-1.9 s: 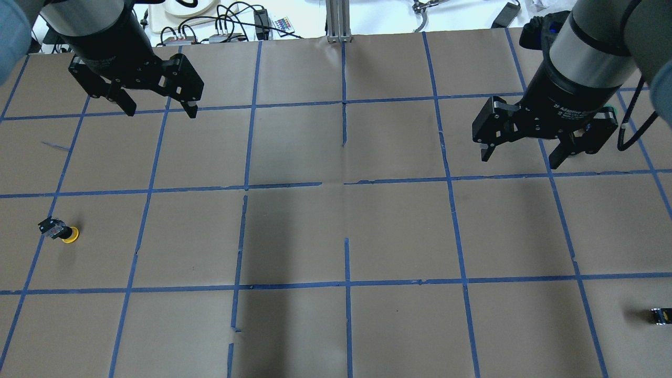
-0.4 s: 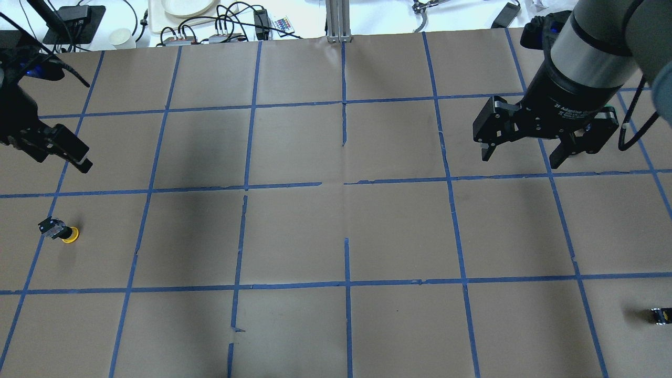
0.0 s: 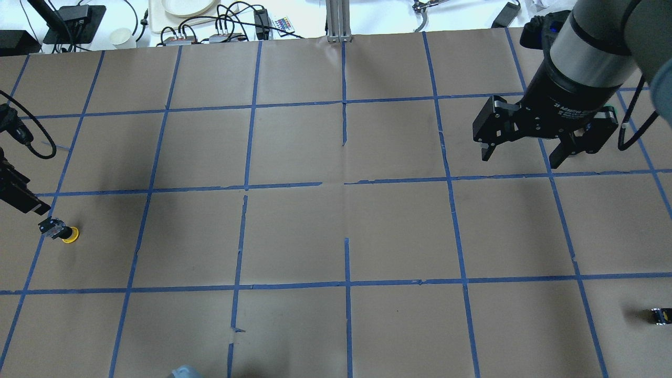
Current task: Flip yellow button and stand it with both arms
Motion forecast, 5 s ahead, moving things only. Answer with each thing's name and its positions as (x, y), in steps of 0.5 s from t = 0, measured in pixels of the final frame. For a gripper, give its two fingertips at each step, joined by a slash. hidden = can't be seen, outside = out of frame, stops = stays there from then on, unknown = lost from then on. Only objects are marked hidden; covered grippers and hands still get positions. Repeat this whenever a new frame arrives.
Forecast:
yellow push button: (60, 231) (60, 231) (60, 231) (60, 231) (60, 230) (63, 225) (90, 204) (165, 168) (243, 120) (284, 91) (316, 66)
robot's left gripper: (23, 183)/(45, 208) (28, 189)/(32, 221) (36, 207)/(38, 239) (42, 216)/(45, 247) (47, 218)/(50, 239) (52, 214)/(54, 226) (70, 199)/(73, 210) (152, 160)/(154, 173) (240, 108)/(242, 122) (275, 92)/(280, 95) (311, 81)/(317, 71)
robot's right gripper: (487, 158)/(551, 164) (487, 158)/(551, 164) (487, 158)/(551, 164) (487, 158)/(550, 164) (487, 158)/(550, 164) (487, 158)/(550, 164) (485, 159)/(548, 165) (475, 154)/(536, 165) (453, 123)/(499, 165) (444, 61)/(465, 122) (426, 26)/(433, 87)

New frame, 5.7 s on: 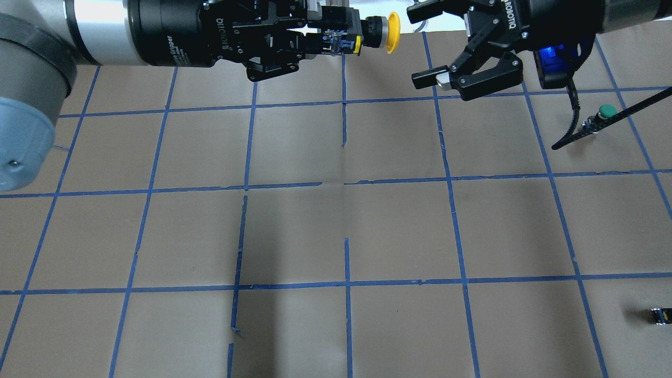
yellow push button: (359, 33) (369, 31) (370, 27) (370, 27) (371, 26) (370, 23) (371, 21) (393, 62) (471, 160) (574, 176) (608, 184)
robot's left gripper: (347, 45)/(352, 23) (357, 44)/(362, 21) (358, 41)/(363, 18) (358, 41)/(363, 18) (357, 42)/(363, 20) (358, 42)/(363, 19) (341, 57)/outside (322, 64)/(339, 7) (303, 65)/(333, 25) (241, 90)/(287, 78) (159, 130)/(214, 131)
robot's right gripper: (402, 23)/(408, 85) (398, 6)/(400, 71) (396, 0)/(397, 67) outside/(389, 66) (382, 10)/(381, 59) (378, 18)/(378, 49) (380, 17)/(379, 47) (403, 58)/(408, 88) (469, 135)/(488, 157) (567, 157)/(593, 167) (604, 166)/(627, 170)

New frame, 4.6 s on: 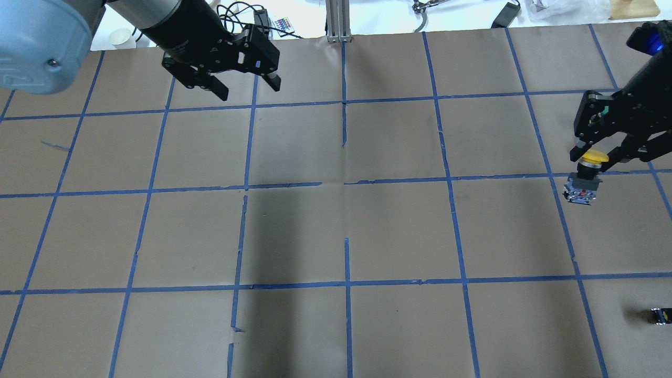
yellow push button: (585, 177) (611, 185) (630, 189) (627, 194) (624, 192) (631, 201) stops
robot's left gripper: (231, 94)/(278, 85) (153, 132)/(208, 134) (142, 130)/(196, 128) (139, 124)/(194, 124) (138, 120)/(194, 121) stops
robot's right gripper: (573, 157)/(599, 166) (608, 167)/(630, 170) (626, 171)/(647, 172) (624, 177)/(643, 177) (625, 177)/(642, 178) (635, 186)/(653, 187) (633, 189)/(650, 190) (633, 190)/(650, 190) (633, 191)/(650, 191) (633, 192)/(652, 192) (631, 194)/(663, 194)

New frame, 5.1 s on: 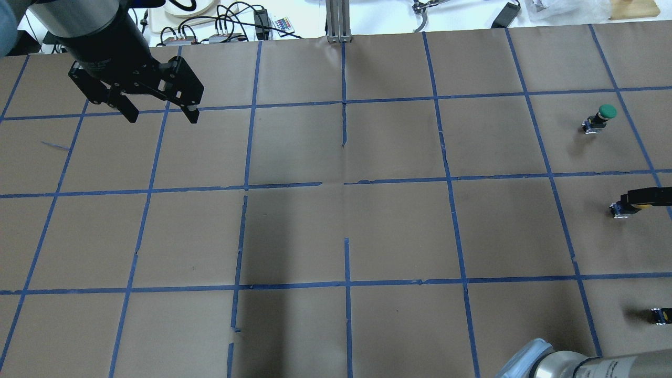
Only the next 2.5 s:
robot's right gripper: (634, 195)/(670, 196) (659, 189)/outside (655, 151)/outside (545, 143)/(609, 147) (485, 176)/(551, 177) (481, 176)/(545, 178)

